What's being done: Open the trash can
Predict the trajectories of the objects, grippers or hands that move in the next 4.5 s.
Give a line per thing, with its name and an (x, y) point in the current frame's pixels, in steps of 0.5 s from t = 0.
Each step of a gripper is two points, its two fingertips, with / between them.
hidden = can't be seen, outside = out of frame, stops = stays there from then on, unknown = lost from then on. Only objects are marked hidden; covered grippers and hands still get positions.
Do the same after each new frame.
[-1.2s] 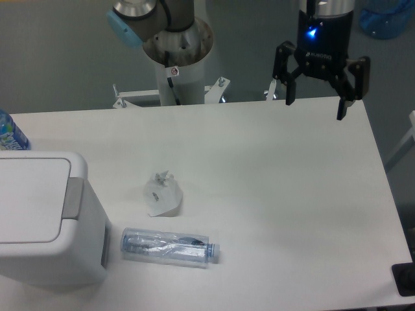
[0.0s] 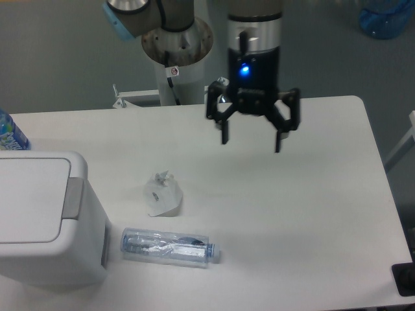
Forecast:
gripper: (281, 147)/(232, 140) (201, 176)/(152, 168) (162, 201)/(108, 193) (137, 209)/(83, 202) (131, 209)/(79, 202) (131, 211)/(79, 204) stops

